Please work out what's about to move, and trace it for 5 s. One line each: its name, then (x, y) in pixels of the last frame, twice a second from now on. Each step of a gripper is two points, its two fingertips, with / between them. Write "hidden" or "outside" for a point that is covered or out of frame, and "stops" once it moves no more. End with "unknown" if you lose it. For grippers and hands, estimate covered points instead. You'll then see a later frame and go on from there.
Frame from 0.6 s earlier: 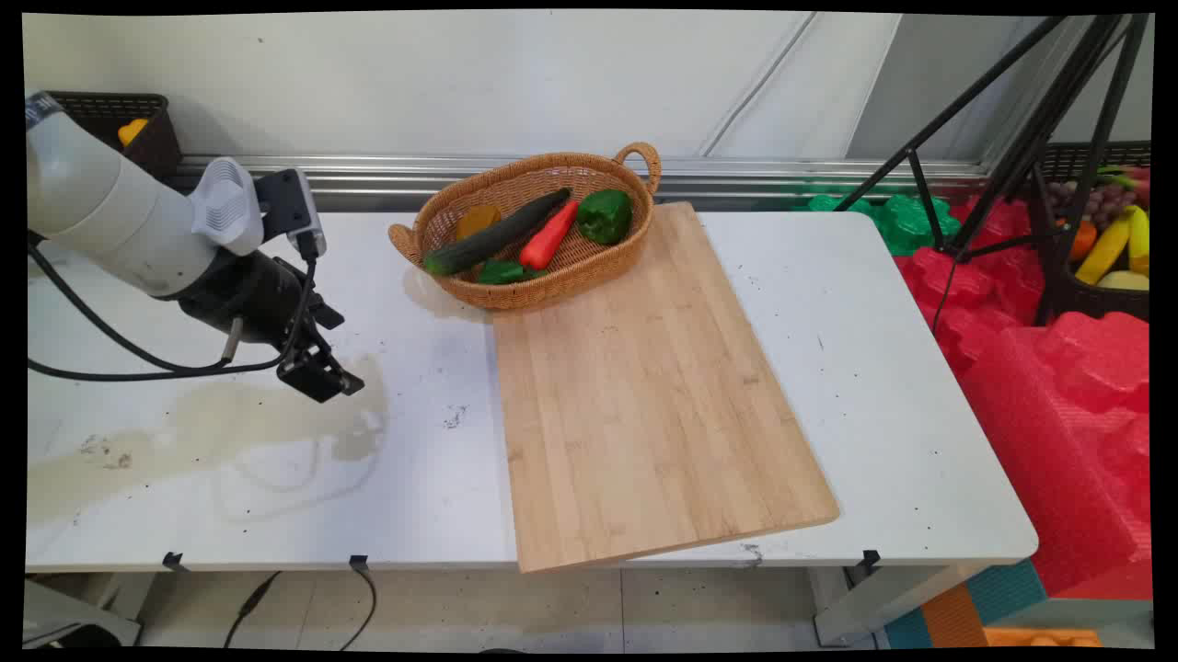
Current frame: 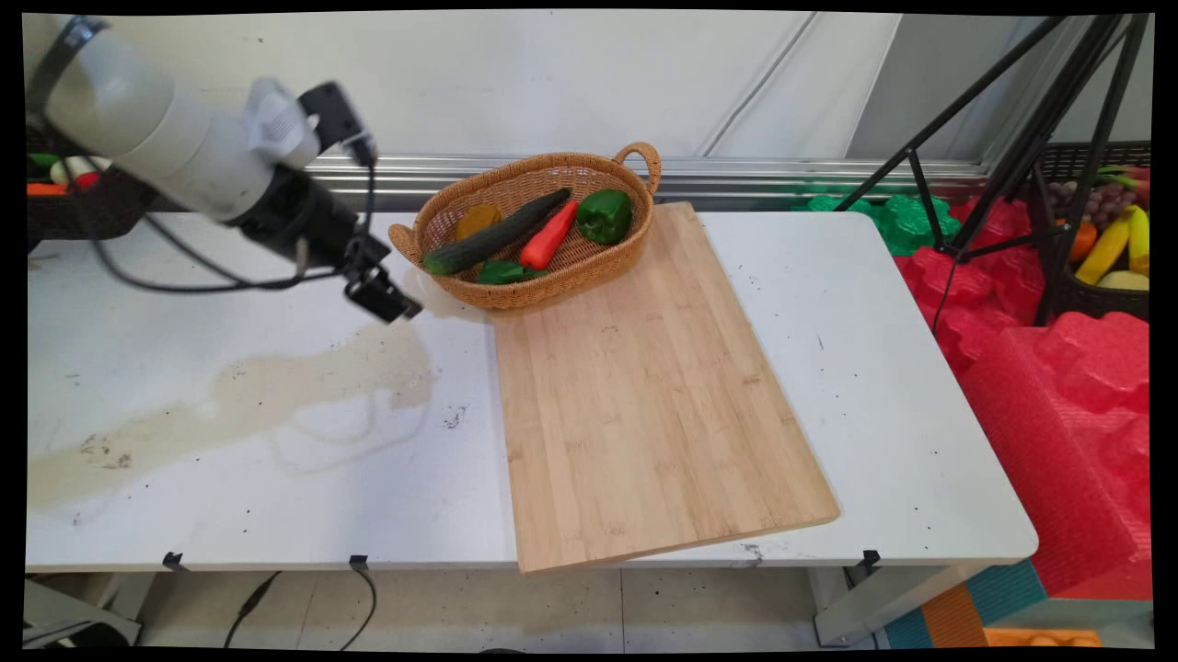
dark green cucumber: (497, 234) (497, 234) (497, 234) (497, 234) (497, 234) (510, 219) (528, 199) (562, 202) (619, 247) (648, 283) (660, 305)
robot gripper: (418, 311)/(388, 250) (460, 269)/(432, 219) (497, 235)/(470, 194) (494, 247)/(471, 210) (492, 260)/(473, 227) (504, 247)/(487, 217) (522, 224)/(505, 197) (555, 229)/(539, 201) (610, 283)/(595, 252) (643, 324)/(626, 292) (657, 345)/(639, 314)

